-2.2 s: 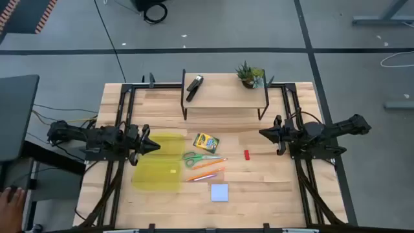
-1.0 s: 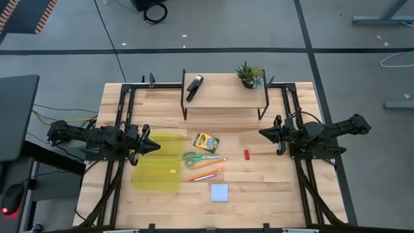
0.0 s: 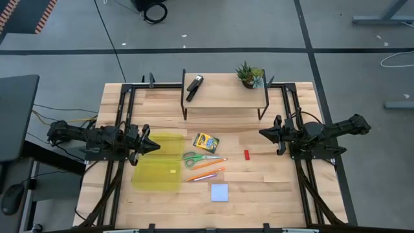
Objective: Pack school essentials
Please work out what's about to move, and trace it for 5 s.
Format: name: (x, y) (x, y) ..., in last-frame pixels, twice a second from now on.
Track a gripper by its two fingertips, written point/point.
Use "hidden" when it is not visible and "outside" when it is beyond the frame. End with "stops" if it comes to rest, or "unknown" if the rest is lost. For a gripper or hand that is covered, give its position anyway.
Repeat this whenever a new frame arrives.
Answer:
robot's left gripper: (160, 147)/(160, 147) (160, 147)/(160, 147) (160, 147)/(160, 148) (161, 147)/(160, 148) (161, 147)/(160, 148) (160, 147)/(160, 147) (159, 139)/(159, 140) (158, 137)/(158, 137) (159, 136)/(159, 137) (159, 130)/(159, 134) (160, 133)/(160, 135)
robot's right gripper: (258, 131)/(258, 131) (258, 131)/(258, 131) (260, 125)/(260, 125) (258, 115)/(258, 115) (252, 122)/(252, 122) (233, 126)/(233, 126) (226, 127)/(226, 127) (222, 138)/(222, 138) (212, 146)/(213, 143) (204, 152)/(204, 146) (195, 156)/(195, 150)

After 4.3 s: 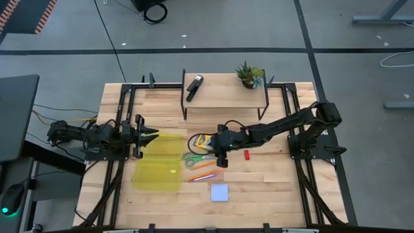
robot's right gripper: (208, 152)/(208, 145) (198, 155)/(198, 148) (193, 158)/(194, 152) (203, 159)/(203, 153) (206, 159)/(206, 153) (207, 158)/(207, 152) (201, 157)/(202, 151) (205, 159)/(206, 153) (206, 159)/(206, 152) (207, 160)/(208, 153) (208, 160)/(208, 157)

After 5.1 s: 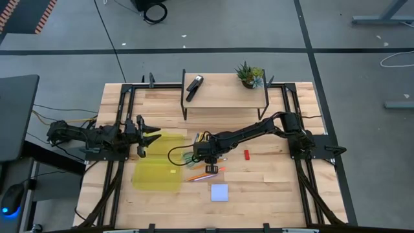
green-handled scissors: (199, 159) (197, 157) (194, 156) (183, 162) (173, 164) (164, 155) (157, 166) (147, 175) (150, 177) (158, 175) (162, 174)
robot's left gripper: (161, 130)/(161, 135) (161, 130)/(161, 134) (156, 131)/(156, 137) (154, 132)/(153, 138) (147, 125)/(145, 131) (140, 119)/(139, 125) stops
robot's right gripper: (208, 160)/(208, 158) (207, 159)/(207, 156) (203, 157)/(203, 155) (193, 166)/(193, 163) (184, 167)/(184, 164) (177, 158)/(178, 154) (167, 170)/(167, 167) (155, 179)/(155, 176) (158, 178)/(158, 175) (168, 174)/(168, 171) (171, 176)/(170, 170)

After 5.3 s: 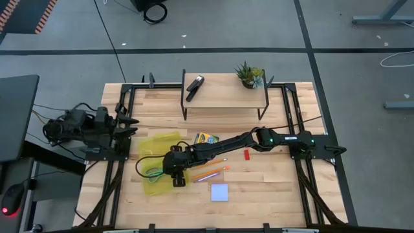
robot's left gripper: (141, 119)/(140, 125) (156, 128)/(155, 133) (160, 131)/(160, 136) stops
robot's right gripper: (168, 174)/(168, 167) (176, 163)/(175, 156) (184, 159)/(184, 152) (189, 150)/(189, 142) (203, 160)/(201, 153) (220, 163)/(219, 156) (225, 163)/(224, 157) (227, 162)/(226, 157) (227, 160)/(227, 159) (229, 159)/(228, 158) (231, 157)/(231, 156)

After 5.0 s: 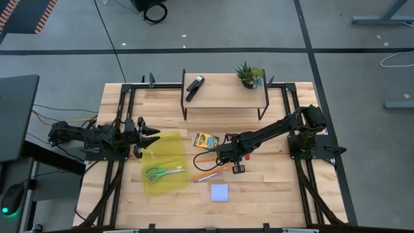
orange pencil: (212, 159) (203, 156) (194, 152) (181, 153) (170, 169) (161, 179) (159, 179) (164, 177) (168, 173) (169, 172) (172, 179)
robot's right gripper: (231, 157)/(231, 156) (228, 151)/(228, 150) (219, 146)/(219, 145) (202, 153)/(202, 152) (185, 168)/(185, 167) (173, 176)/(173, 175) (180, 173)/(179, 172) (184, 173)/(184, 172) (184, 168)/(184, 167) stops

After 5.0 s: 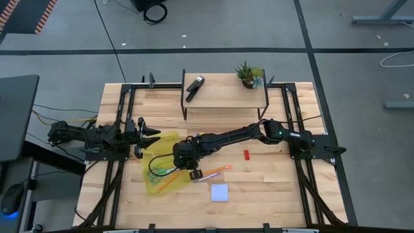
robot's right gripper: (185, 167)/(184, 164) (182, 160)/(181, 158) (198, 162)/(197, 158) (204, 173)/(202, 167) (216, 171)/(214, 165) (227, 168)/(227, 162) (228, 171)/(228, 165) (229, 169)/(229, 164) (229, 169)/(229, 165) (230, 168)/(229, 167) (231, 165)/(231, 163)

